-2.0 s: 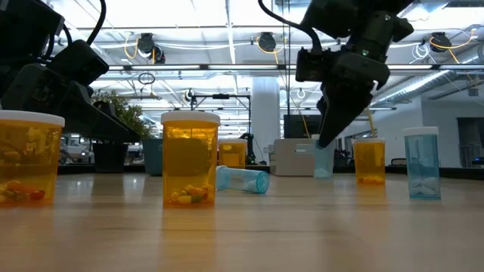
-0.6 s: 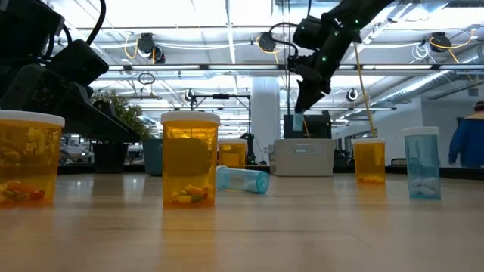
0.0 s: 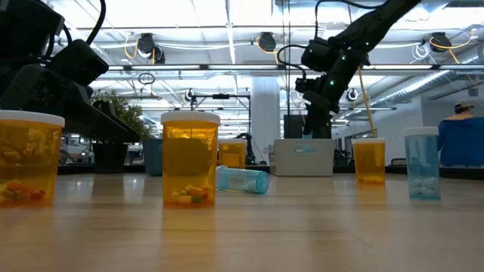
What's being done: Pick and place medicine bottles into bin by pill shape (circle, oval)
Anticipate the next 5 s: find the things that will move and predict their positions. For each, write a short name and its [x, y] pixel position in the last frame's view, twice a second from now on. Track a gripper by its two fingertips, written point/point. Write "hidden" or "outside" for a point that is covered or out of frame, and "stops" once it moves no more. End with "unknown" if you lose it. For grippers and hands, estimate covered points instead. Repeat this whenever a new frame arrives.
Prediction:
blue pill bottle with white cap: [308, 141] [309, 154] [309, 159] hidden hidden hidden hidden hidden hidden hidden hidden
robot's left gripper: [140, 138]/[125, 134] [142, 132]/[127, 128] [143, 132]/[127, 128] [142, 132]/[127, 129] [142, 132]/[127, 129] [142, 132]/[127, 128] [143, 132]/[128, 128] [142, 132]/[128, 128] [143, 132]/[128, 129] [147, 132]/[134, 130] [147, 132]/[134, 130]
robot's right gripper: [307, 138]/[310, 138] [308, 154]/[312, 153] [307, 156]/[311, 156] [301, 143]/[307, 143] [299, 102]/[304, 106] [308, 74]/[309, 81] [314, 56]/[315, 67] [293, 78]/[294, 89] [258, 126]/[263, 134] [242, 155]/[249, 164] [236, 181]/[244, 186]

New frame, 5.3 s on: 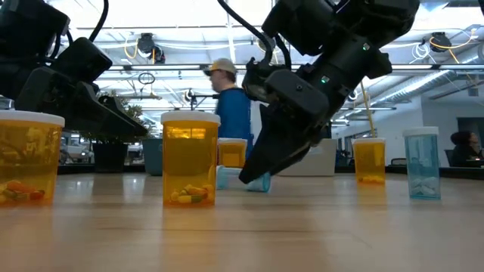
blue pill bottle with white cap: [243, 179] [243, 178] [225, 107] [191, 35] [205, 10] [208, 1] [209, 0] [209, 6] [209, 23] [209, 32] [209, 30]
robot's left gripper: [147, 132]/[134, 130] [147, 132]/[134, 130] [152, 117]/[139, 111] [161, 77]/[146, 63] [186, 22]/outside outside outside outside [216, 28]/[212, 19] [216, 28]/[212, 19] [215, 26]/[210, 15]
robot's right gripper: [241, 187]/[248, 190] [245, 190]/[248, 191] [227, 113]/[230, 119] [193, 41]/[196, 50] [207, 13]/[209, 24] [208, 2]/[210, 12] [208, 1]/[210, 11] [208, 10]/[211, 21] [205, 43]/[215, 64] [209, 55]/[213, 65] [209, 52]/[212, 59]

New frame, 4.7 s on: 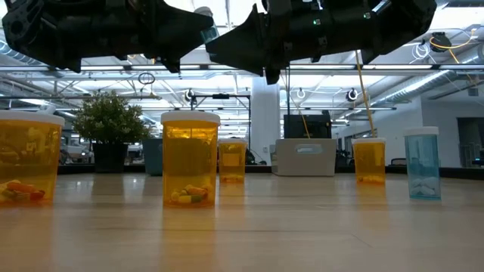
blue pill bottle with white cap: [209, 32] [209, 29] [208, 27] [208, 26] [208, 27] [207, 36] [202, 56] [194, 79] [186, 103] [185, 107] [185, 107]
robot's left gripper: [216, 28]/[212, 19] [216, 33]/[208, 16] [216, 40]/[209, 22] [216, 37]/[211, 25] [216, 38]/[213, 30] [215, 49]/[212, 41] [207, 85]/[203, 78] [191, 116]/[185, 110] [188, 125]/[182, 120] stops
robot's right gripper: [209, 57]/[213, 63] [209, 50]/[212, 57] [209, 48]/[212, 55] [208, 48]/[212, 55] [209, 51]/[212, 58] [215, 70]/[223, 88] [245, 31]/[253, 56] [205, 36]/[216, 57] [185, 72]/[196, 87] [177, 85]/[188, 99] [180, 96]/[186, 103]

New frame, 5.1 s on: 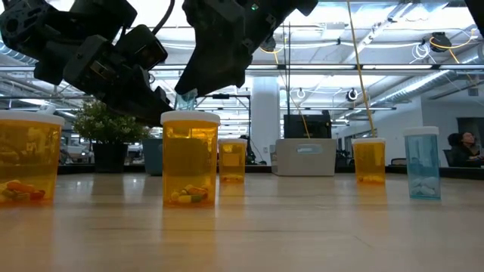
blue pill bottle with white cap: [185, 107] [190, 103] [215, 104] [251, 109] [278, 123] [293, 142] [300, 152] hidden hidden hidden hidden
robot's right gripper: [180, 96]/[186, 102] [183, 96]/[188, 102] [211, 72]/[215, 78] [254, 86]/[257, 88] [276, 121]/[280, 121] [284, 145]/[288, 144] [287, 153]/[291, 153] [286, 144]/[291, 144] [292, 88]/[298, 92] [324, 43]/[324, 55] [410, 48]/[397, 74]

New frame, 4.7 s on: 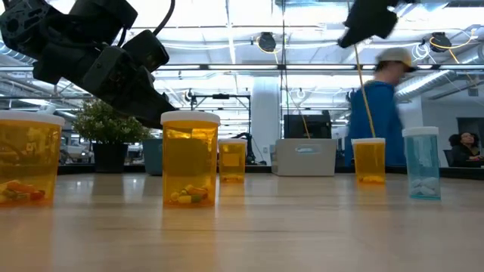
blue pill bottle with white cap: [423, 163] [423, 163] [423, 163] [423, 163] [418, 160] [394, 146] [370, 132] [333, 118] [305, 110] [307, 124] [310, 138]
robot's right gripper: [351, 32]/[347, 52] [439, 78]/[420, 101] [419, 110]/[404, 122] [425, 137]/[407, 143] [424, 152]/[409, 155] [420, 154]/[410, 156] [366, 120]/[363, 126] [317, 94]/[319, 99] [306, 103]/[308, 106] [314, 121]/[316, 122] [314, 137]/[316, 137]

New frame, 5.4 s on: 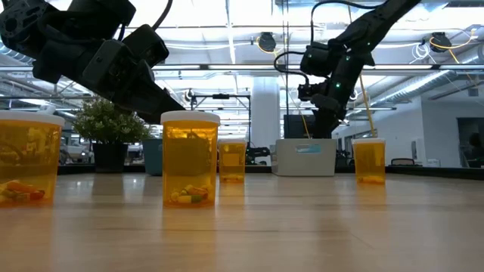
robot's left gripper: [196, 124]/[188, 116] [197, 123]/[189, 114] [197, 123]/[189, 114] [197, 123]/[189, 114] [199, 120]/[192, 109] [211, 107]/[205, 104] [212, 93]/[209, 91] [240, 99]/[235, 91] [241, 135]/[237, 137] [235, 144]/[232, 146] [234, 148]/[231, 150]
robot's right gripper: [316, 148]/[318, 148] [316, 149]/[318, 149] [314, 155]/[317, 155] [311, 151]/[315, 152] [314, 113]/[318, 116] [323, 79]/[326, 84] [342, 62]/[341, 67] [347, 59]/[345, 65] [350, 67]/[348, 73] stops

